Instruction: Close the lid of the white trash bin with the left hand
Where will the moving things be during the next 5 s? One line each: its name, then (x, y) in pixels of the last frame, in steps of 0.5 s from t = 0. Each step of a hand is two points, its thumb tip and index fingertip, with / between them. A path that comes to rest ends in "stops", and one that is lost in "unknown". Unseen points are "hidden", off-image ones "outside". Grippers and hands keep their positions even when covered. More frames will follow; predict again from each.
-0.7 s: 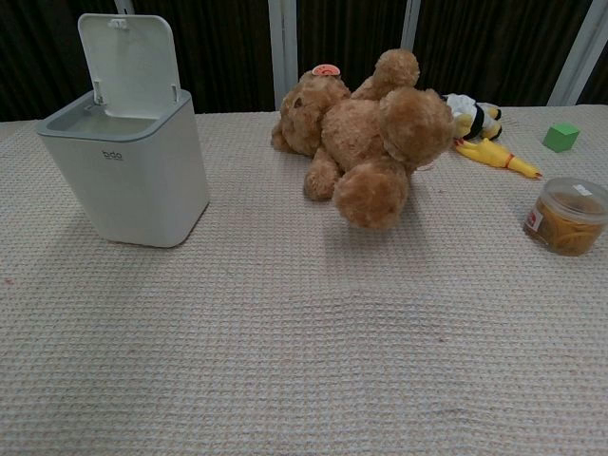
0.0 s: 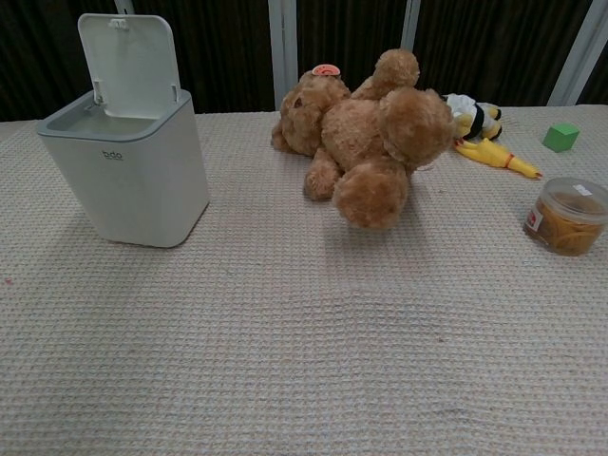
white trash bin lid: (131, 66) (131, 66) (131, 66) (131, 66) (131, 66) (131, 66) (126, 66) (114, 77) (112, 99) (116, 109) (119, 112)
left black robot hand: outside outside outside outside outside (80, 25)/(112, 9) (77, 35)/(107, 18) (36, 48)/(80, 45) (38, 86)/(98, 90) (52, 104)/(113, 108) (57, 113)/(116, 115)

